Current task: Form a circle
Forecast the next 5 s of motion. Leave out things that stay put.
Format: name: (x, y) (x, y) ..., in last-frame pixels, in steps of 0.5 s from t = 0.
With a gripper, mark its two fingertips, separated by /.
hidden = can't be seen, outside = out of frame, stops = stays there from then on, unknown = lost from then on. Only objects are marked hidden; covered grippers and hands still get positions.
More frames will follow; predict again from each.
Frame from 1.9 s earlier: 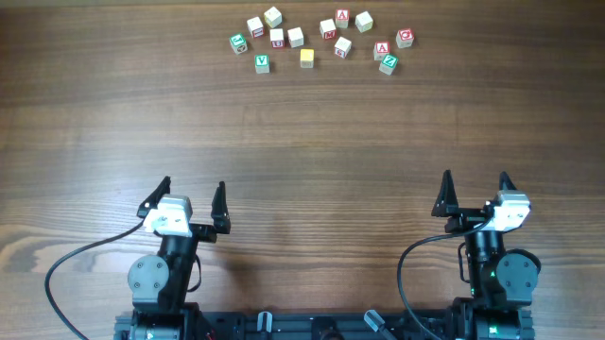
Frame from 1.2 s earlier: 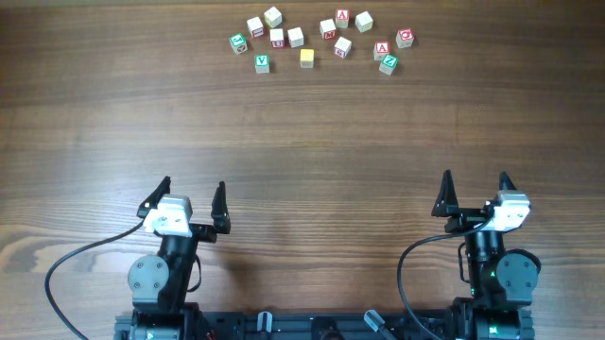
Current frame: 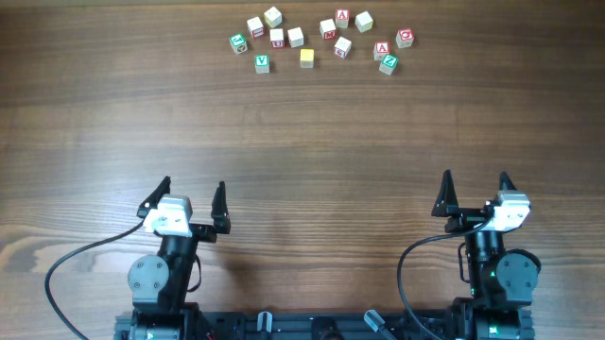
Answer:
green V letter block: (262, 64) (262, 64) (262, 64) (262, 64) (262, 64) (262, 64) (262, 64) hidden hidden (249, 94) (257, 120)
robot's left gripper: (170, 178)/(220, 183) (169, 178)/(219, 182) (166, 165)/(218, 175) (143, 96)/(204, 112) outside outside (239, 43)/(279, 36) (251, 62)/(279, 58) (258, 75)/(264, 75) (240, 107)/(247, 105) (258, 146)/(265, 144)

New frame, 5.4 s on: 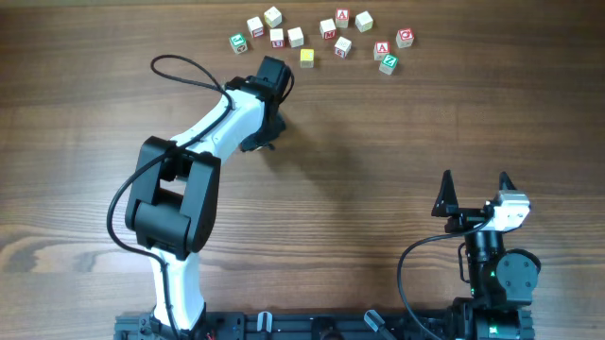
green Z letter block: (389, 64) (389, 64) (389, 64) (389, 64) (389, 64) (389, 64) (389, 64) hidden hidden (363, 78) (305, 129)
robot's left gripper: (253, 140)/(260, 136) (258, 140)/(269, 135) (248, 151)/(284, 133) (180, 106)/(225, 72) (171, 131)/(217, 97) stops
robot's right gripper: (448, 171)/(500, 173) (448, 171)/(500, 173) (448, 171)/(500, 173) (448, 171)/(500, 173) (418, 183)/(438, 178) (428, 146)/(451, 136) (399, 17)/(441, 25) (359, 57)/(396, 63) (379, 64)/(394, 68) (365, 72)/(375, 72) (301, 136)/(309, 131)

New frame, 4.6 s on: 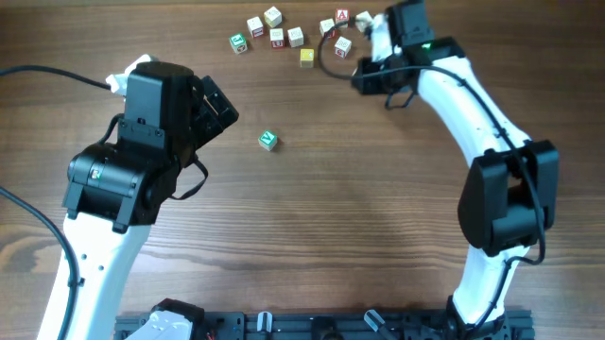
green Z letter block: (363, 78) (304, 131) (297, 137) (294, 140) (294, 140) (294, 140) (294, 140) (294, 140) (294, 140) hidden hidden
red A letter block: hidden (382, 51) (382, 51) (382, 51) (382, 51) hidden hidden hidden (352, 116) hidden hidden
robot's left gripper: (172, 128)/(218, 95) (172, 128)/(218, 95) (172, 128)/(218, 95) (172, 128)/(218, 95) (172, 128)/(218, 95) (172, 129)/(218, 95) (172, 128)/(218, 95) (172, 128)/(218, 95) (165, 114)/(211, 79) (78, 146)/(102, 90) (92, 144)/(115, 90)
robot's right gripper: (353, 86)/(362, 85) (295, 142)/(303, 136) (292, 143)/(299, 137) (290, 149)/(301, 136) (296, 126)/(334, 104) (353, 58)/(393, 54) (363, 45)/(388, 44) (381, 52)/(392, 51) (302, 155)/(312, 153) (274, 163)/(284, 161) (275, 170)/(286, 170)

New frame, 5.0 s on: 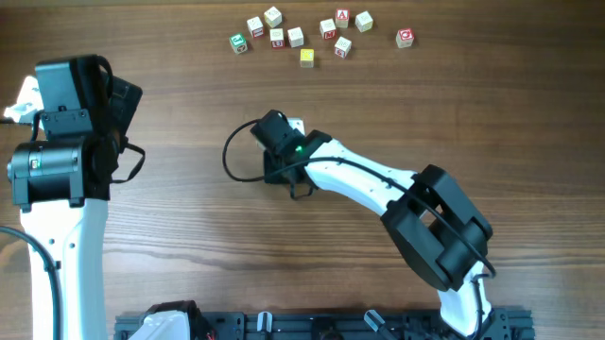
robot's left gripper: (92, 144)/(115, 90) (92, 144)/(115, 90) (154, 121)/(154, 121) (233, 125)/(233, 125) (242, 131)/(242, 131) (246, 133)/(246, 133) (251, 135)/(251, 135) (253, 133)/(253, 133) (257, 134)/(257, 134) (260, 137)/(260, 137) (261, 137)/(261, 137)
robot's right gripper: (275, 170)/(286, 170) (270, 174)/(298, 173) (321, 113)/(326, 113) (317, 111)/(317, 111) (310, 128)/(310, 128) (303, 134)/(304, 134) (301, 135)/(301, 135) stops

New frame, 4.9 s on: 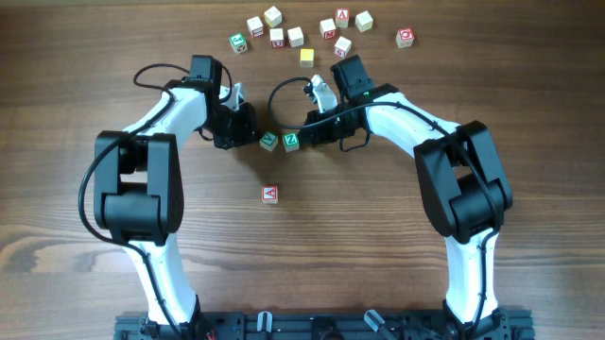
robot's left gripper: (261, 138)/(261, 138) (262, 137)/(262, 137) (262, 136)/(262, 136) (262, 136)/(262, 136) (253, 122)/(255, 122) (266, 111)/(266, 111) (273, 120)/(273, 120) (273, 126)/(273, 126) (272, 129)/(272, 128) (261, 102)/(261, 102) (232, 115)/(232, 115)
robot's right gripper: (299, 138)/(299, 138) (297, 139)/(297, 139) (296, 139)/(296, 139) (295, 139)/(295, 139) (305, 132)/(306, 132) (313, 127)/(313, 127) (320, 125)/(320, 125) (320, 125)/(320, 125) (320, 125)/(320, 125) (316, 125)/(317, 125) (299, 132)/(299, 132)

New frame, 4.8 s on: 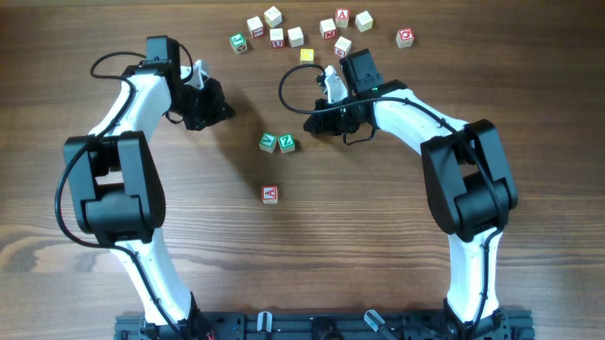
robot's left gripper: (234, 114)/(234, 113) (231, 116)/(231, 116) (248, 123)/(248, 123) (254, 124)/(254, 124) (256, 125)/(256, 125) (256, 133)/(256, 133) (261, 130)/(261, 130) stops
robot's right gripper: (305, 128)/(306, 128) (295, 134)/(296, 134) stops

